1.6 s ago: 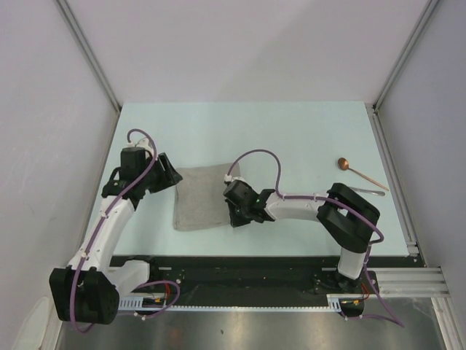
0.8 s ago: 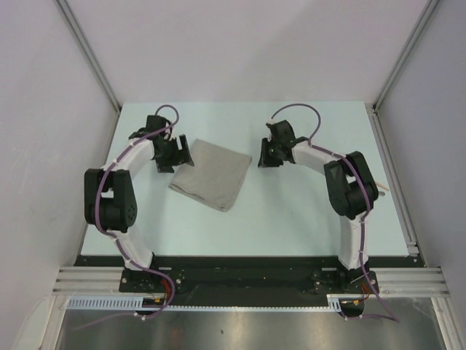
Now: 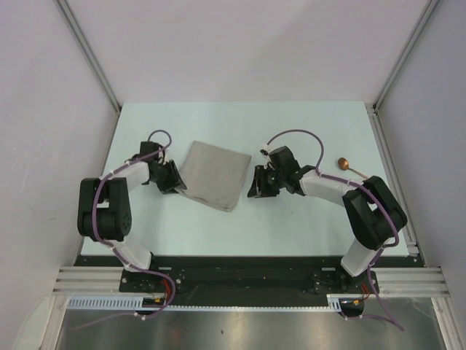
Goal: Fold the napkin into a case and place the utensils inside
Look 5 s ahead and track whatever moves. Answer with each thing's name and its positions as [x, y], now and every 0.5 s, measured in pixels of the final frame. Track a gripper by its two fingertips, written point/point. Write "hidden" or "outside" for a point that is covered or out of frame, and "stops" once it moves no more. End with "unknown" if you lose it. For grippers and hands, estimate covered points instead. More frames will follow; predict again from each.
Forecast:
robot's left gripper: [180, 192]/[186, 188] [193, 215]/[208, 205] [181, 213]/[195, 204] [189, 208]/[196, 205] [189, 206]/[197, 202] [189, 207]/[198, 202] stops

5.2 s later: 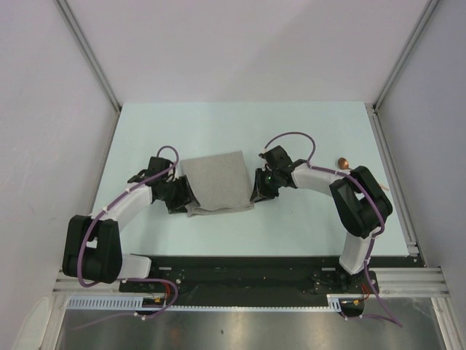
robot's left gripper: [188, 210]/[199, 205] [188, 211]/[199, 205] [189, 211]/[199, 205] [192, 210]/[196, 208] [190, 201]/[190, 201] [191, 218]/[191, 218] [188, 214]/[188, 214] [172, 218]/[185, 210] [194, 205]/[194, 205] [184, 212]/[185, 211] [187, 169]/[187, 169]
robot's right gripper: [252, 200]/[255, 200] [253, 201]/[257, 202] [253, 202]/[253, 202] [251, 197]/[251, 197] [248, 189]/[248, 189] [250, 204]/[250, 204] [250, 206]/[250, 206] [251, 200]/[258, 200] [242, 194]/[244, 194] [242, 192]/[245, 192] [204, 183]/[205, 183]

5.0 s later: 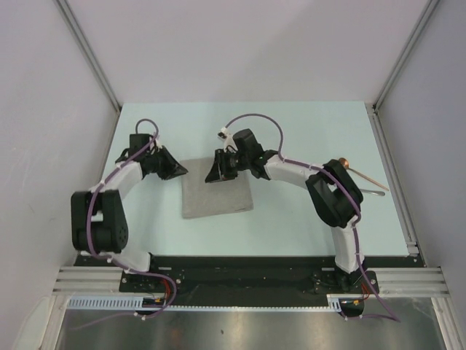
robot's left gripper: [186, 172]/[186, 171] [185, 170]/[185, 170] [185, 170]/[185, 170] [185, 170]/[185, 170] [178, 170]/[184, 165] [189, 198]/[190, 197] [187, 210]/[187, 210] [186, 198]/[188, 196] [189, 215]/[189, 215] [188, 216]/[189, 215] [187, 177]/[192, 174]
robot's right gripper: [206, 181]/[209, 181] [182, 192]/[182, 192] [179, 199]/[179, 199] [179, 211]/[179, 211] [203, 180]/[209, 180] [226, 160]/[230, 161] [228, 153]/[230, 153] [233, 143]/[237, 144] [231, 158]/[234, 160] [237, 146]/[240, 147] [251, 152]/[264, 156]

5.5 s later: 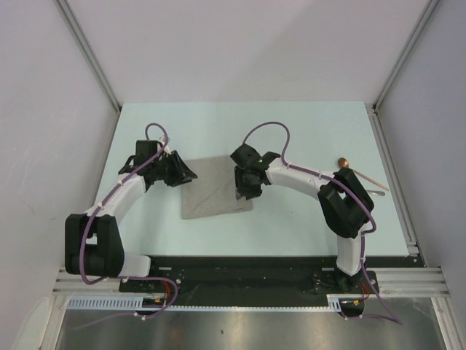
robot's left gripper: [192, 179]/[196, 176] [199, 186]/[203, 183] [199, 186]/[203, 184] [198, 187]/[203, 184] [190, 185]/[194, 182] [184, 199]/[186, 197] [178, 201]/[178, 201] [179, 203]/[179, 203] [178, 203]/[178, 203] [182, 209]/[182, 209] [182, 213]/[182, 213]
robot's right gripper: [239, 197]/[246, 197] [244, 204]/[248, 204] [241, 205]/[245, 205] [242, 206]/[242, 206] [220, 176]/[220, 176] [201, 168]/[201, 168] [195, 166]/[195, 166] [192, 161]/[192, 161] [198, 173]/[198, 173] [195, 166]/[195, 166] [188, 160]/[188, 160]

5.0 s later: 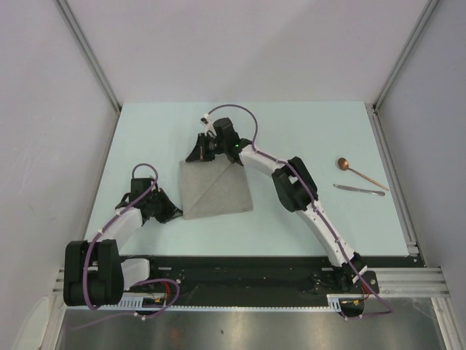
robot's left gripper: [182, 213]/[182, 213] [182, 212]/[182, 212] [181, 212]/[181, 212] [182, 211]/[183, 211] [179, 214]/[179, 214] [187, 210]/[187, 210] [186, 214]/[186, 214] [182, 205]/[186, 201] [172, 168]/[183, 160] stops
robot's right gripper: [188, 160]/[188, 160] [186, 160]/[186, 160] [191, 160]/[195, 161] [232, 151]/[233, 151] [230, 156]/[230, 157] [228, 155]/[229, 155] [231, 156]/[231, 156] [231, 152]/[231, 152] [238, 138]/[252, 140] [237, 209]/[240, 208] [237, 213]/[237, 213]

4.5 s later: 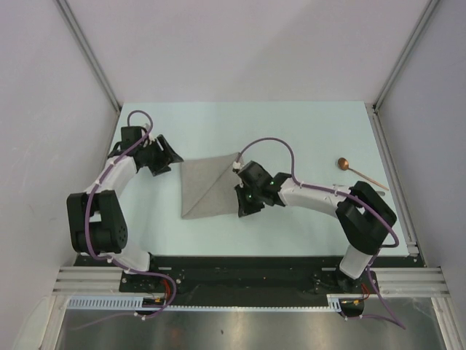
robot's left gripper: [171, 169]/[182, 160] [172, 167]/[182, 159] [171, 166]/[182, 156] [171, 174]/[182, 163] [174, 179]/[182, 170] [175, 175]/[181, 168] [178, 171]/[182, 167] stops
robot's right gripper: [240, 214]/[240, 214] [238, 213]/[238, 213] [243, 206]/[243, 206] [257, 192]/[258, 192] [208, 197]/[219, 190] [199, 204]/[208, 198] [196, 204]/[204, 198] [192, 207]/[201, 200] [195, 210]/[201, 205] [200, 213]/[205, 208] [203, 208]/[203, 208]

